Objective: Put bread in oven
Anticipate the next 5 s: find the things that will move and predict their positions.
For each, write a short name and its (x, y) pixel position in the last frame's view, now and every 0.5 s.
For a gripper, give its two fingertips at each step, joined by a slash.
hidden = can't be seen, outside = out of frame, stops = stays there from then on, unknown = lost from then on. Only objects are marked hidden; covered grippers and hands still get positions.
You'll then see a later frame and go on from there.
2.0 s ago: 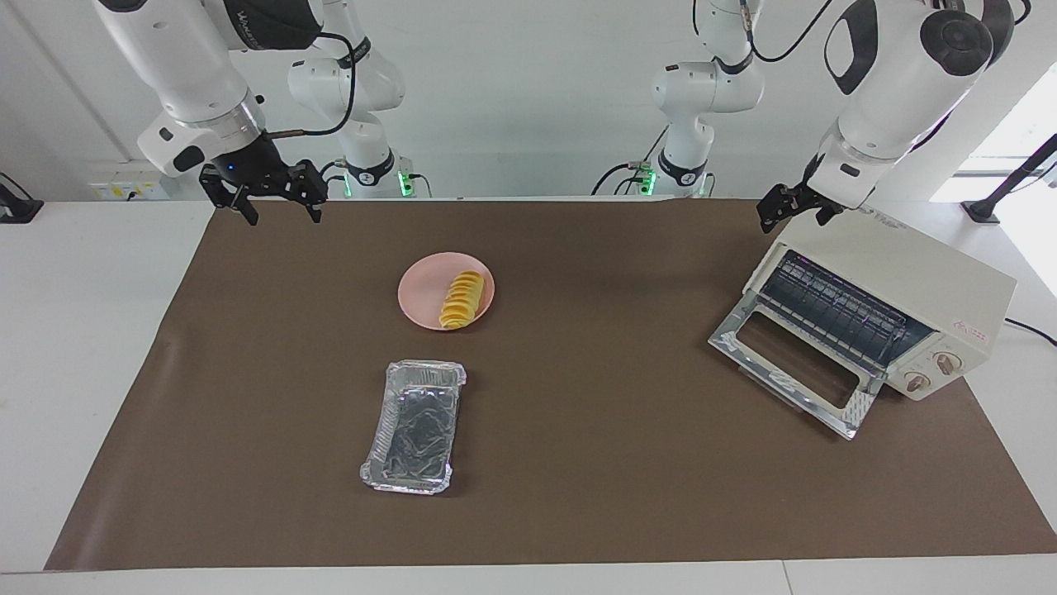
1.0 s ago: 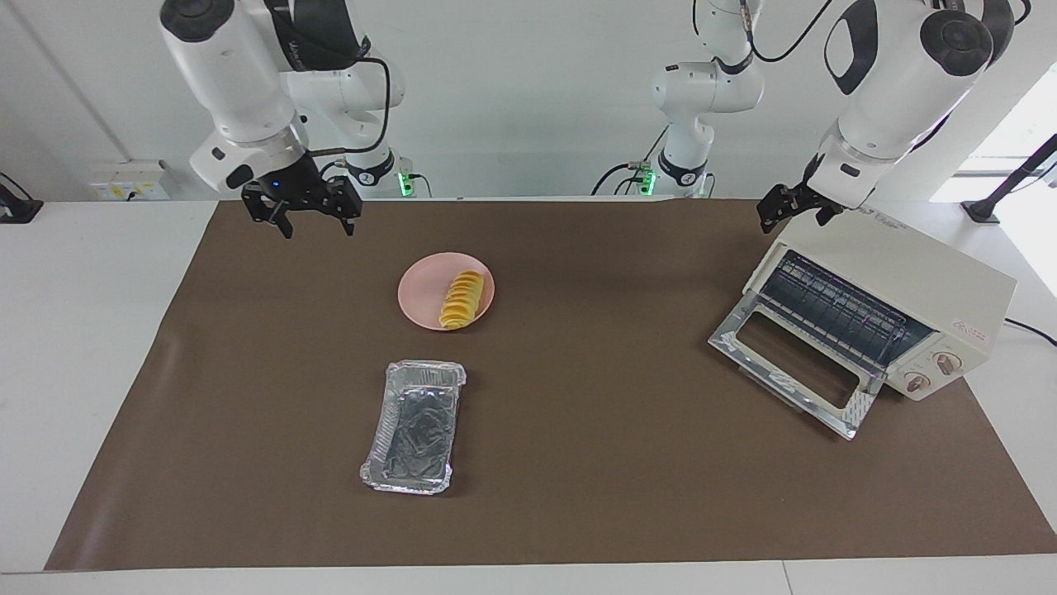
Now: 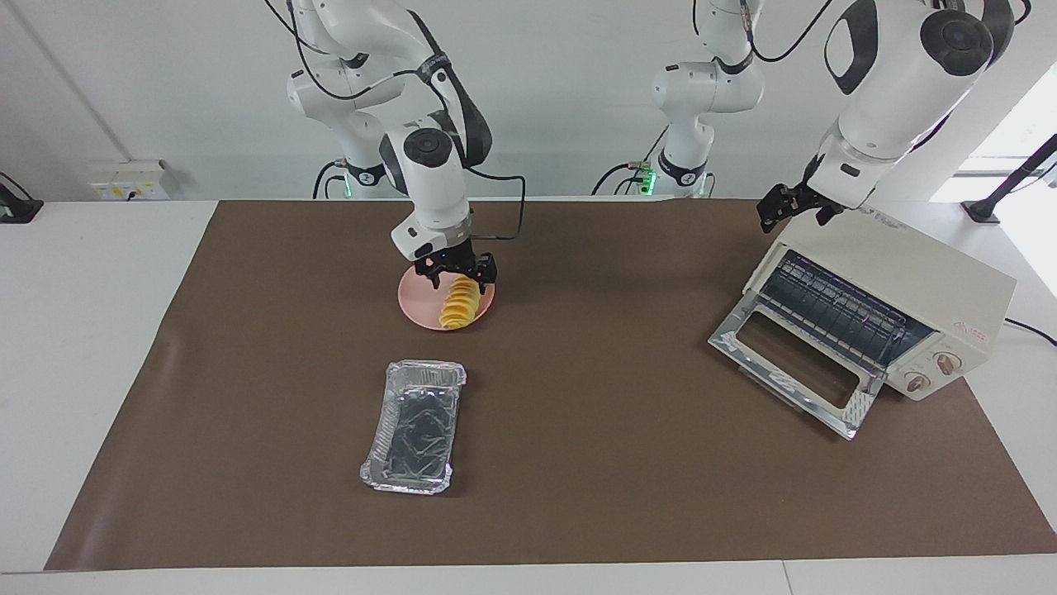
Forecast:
yellow ridged bread: (462, 299) (462, 299) (462, 299) (456, 302) (429, 311) (402, 353) (404, 418) (414, 437) (421, 443) stops
robot's right gripper: (439, 287)/(481, 292) (440, 299)/(481, 304) (451, 306)/(474, 309) (459, 307)/(467, 308) (425, 316)/(434, 318) (393, 377)/(404, 379) (397, 428)/(407, 430) (409, 447)/(419, 448) (395, 443)/(434, 449) (364, 429)/(416, 436) (342, 446)/(393, 450)

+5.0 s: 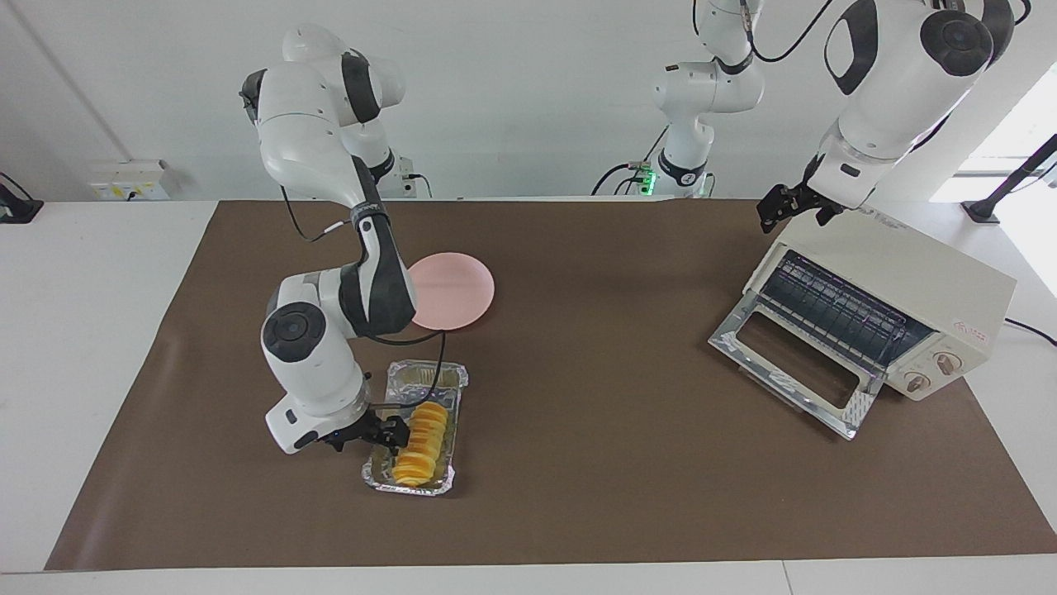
yellow ridged bread: (421, 443) (421, 443) (421, 443) (435, 430) (503, 385) (608, 340) (619, 334) (612, 331) stops
aluminium foil tray: (416, 428) (416, 428) (415, 426) (429, 413) (501, 369) (608, 326) (618, 321) (610, 319) stops
robot's left gripper: (769, 228)/(821, 220) (769, 228)/(821, 220) (769, 228)/(821, 220) (769, 228)/(821, 220) (769, 228)/(821, 220) (769, 228)/(821, 220) (769, 228)/(821, 220) (769, 228)/(821, 220) (763, 228)/(815, 220) (684, 266)/(737, 263) (584, 300)/(631, 300)
robot's right gripper: (343, 446)/(394, 450) (362, 443)/(389, 445) (380, 444)/(381, 444) (381, 430)/(382, 430) (455, 383)/(456, 383) (575, 332)/(576, 333) (585, 332)/(586, 332) (577, 334)/(578, 334) (550, 329)/(584, 333) (438, 354)/(490, 356) (281, 357)/(336, 356)

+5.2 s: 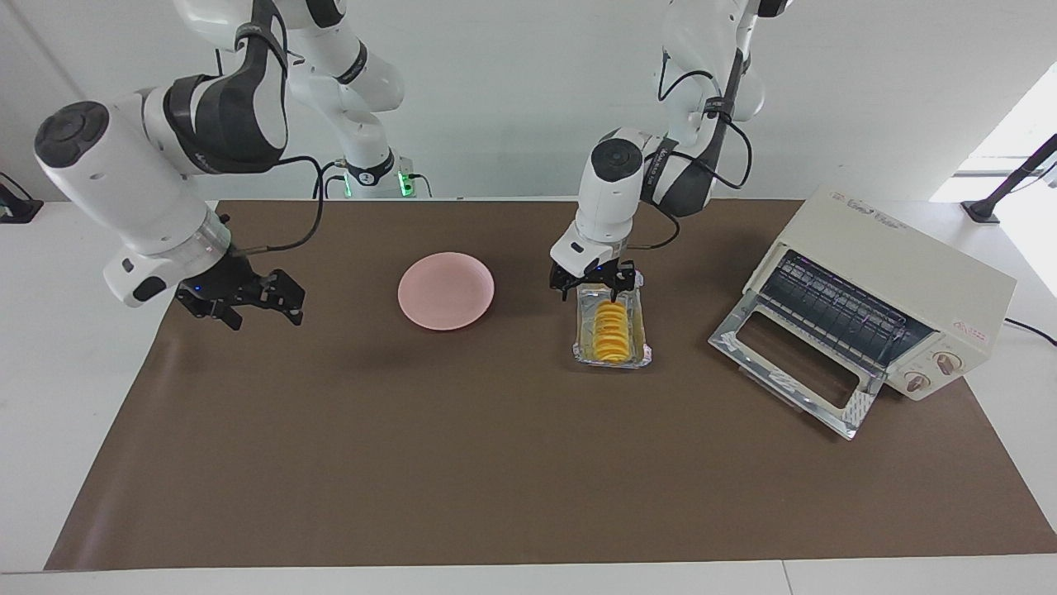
yellow ridged bread: (611, 331) (611, 331) (611, 331) (616, 330) (693, 333) (804, 337) (847, 333) (857, 325) (848, 315) stops
aluminium foil tray: (609, 317) (609, 317) (610, 318) (614, 319) (686, 318) (791, 320) (834, 318) (843, 312) stops
robot's left gripper: (568, 301)/(613, 302) (546, 312)/(585, 312) (564, 321)/(579, 321) (583, 320)/(584, 320) (668, 319)/(669, 319) (768, 334)/(769, 333) (825, 338)/(825, 337) (821, 329)/(821, 329) (819, 321)/(819, 320) (811, 321)/(816, 315) (807, 335)/(829, 309)
robot's right gripper: (242, 327)/(298, 322) (222, 265)/(285, 258) (220, 235)/(285, 228) (217, 237)/(280, 232) (225, 235)/(286, 229) stops

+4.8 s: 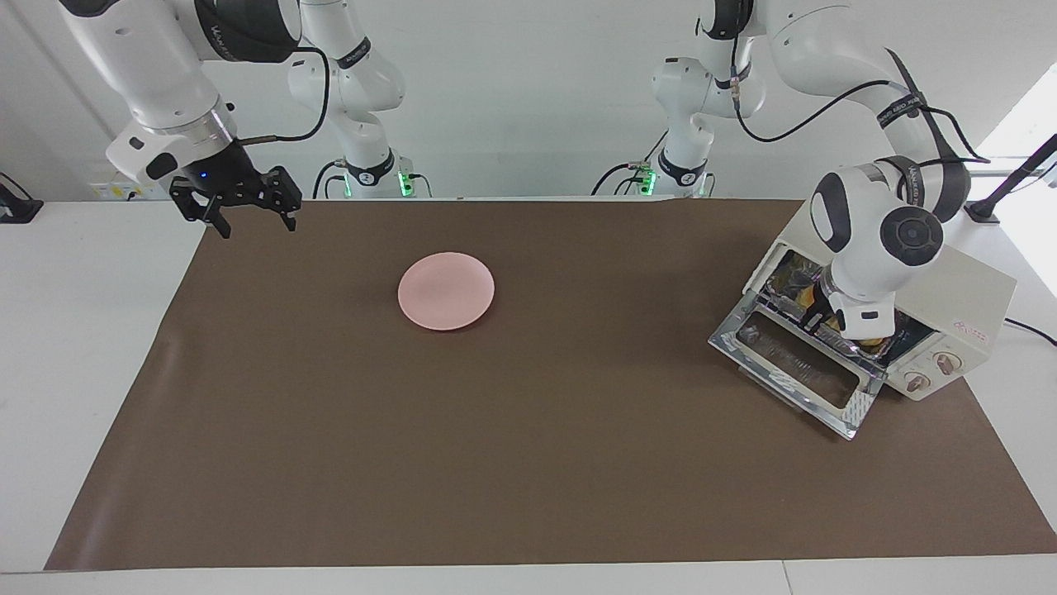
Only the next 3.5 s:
robot's left gripper: (809, 326)/(821, 311) (801, 341)/(834, 309) (795, 316)/(838, 291) (805, 252)/(855, 238) (794, 214)/(846, 208) (787, 211)/(840, 206) stops

